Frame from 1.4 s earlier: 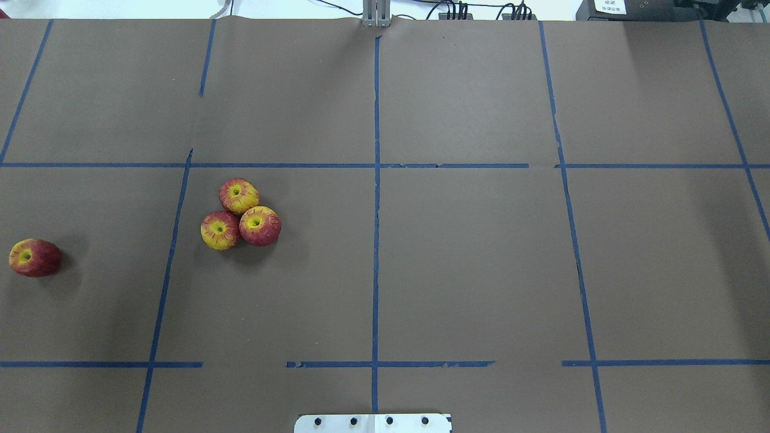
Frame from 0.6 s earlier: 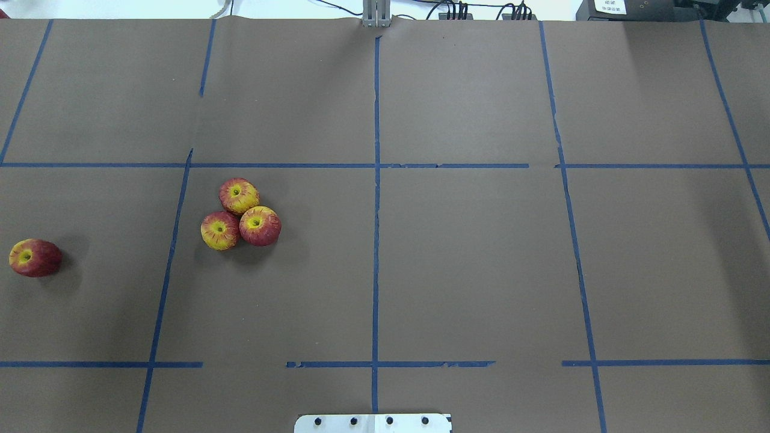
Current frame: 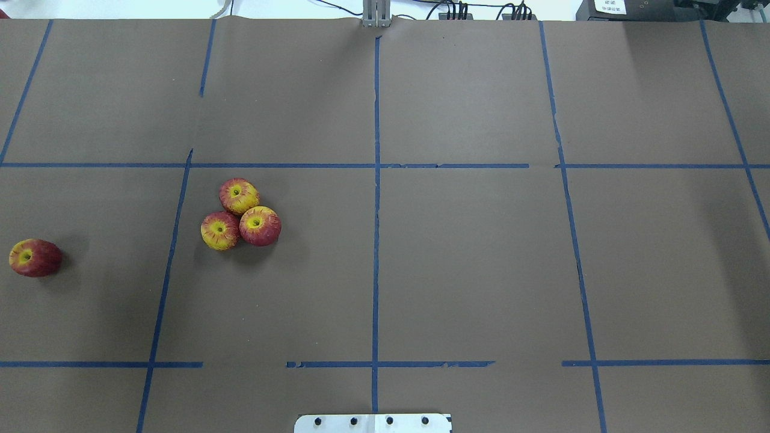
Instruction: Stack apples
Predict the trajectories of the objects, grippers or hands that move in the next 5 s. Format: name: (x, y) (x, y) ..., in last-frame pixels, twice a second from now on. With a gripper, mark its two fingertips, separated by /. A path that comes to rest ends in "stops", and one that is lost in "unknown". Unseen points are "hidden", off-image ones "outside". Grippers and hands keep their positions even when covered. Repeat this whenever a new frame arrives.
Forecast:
red-yellow apple: (35, 257) (35, 257) (35, 257) (36, 257) (41, 252) (77, 232) (152, 194) (200, 198) (221, 207) (227, 209) (227, 209)
black robot gripper: outside outside outside (61, 262)/(19, 259) (65, 258)/(24, 255) (100, 239)/(59, 236) (177, 198)/(135, 196) (224, 202)/(182, 200) (245, 210)/(203, 209) (250, 213)/(209, 212) (250, 213)/(210, 212)

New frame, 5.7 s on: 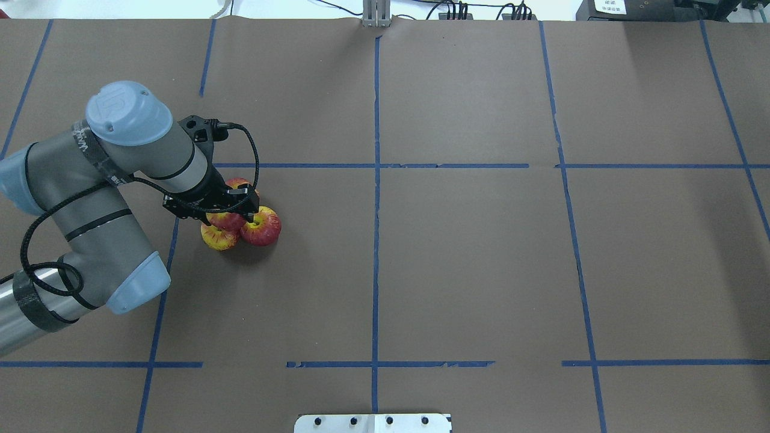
black robot gripper: (251, 214)/(211, 213) (252, 207)/(198, 207) (194, 168)/(136, 168) (124, 133)/(64, 127) outside outside outside outside outside outside outside

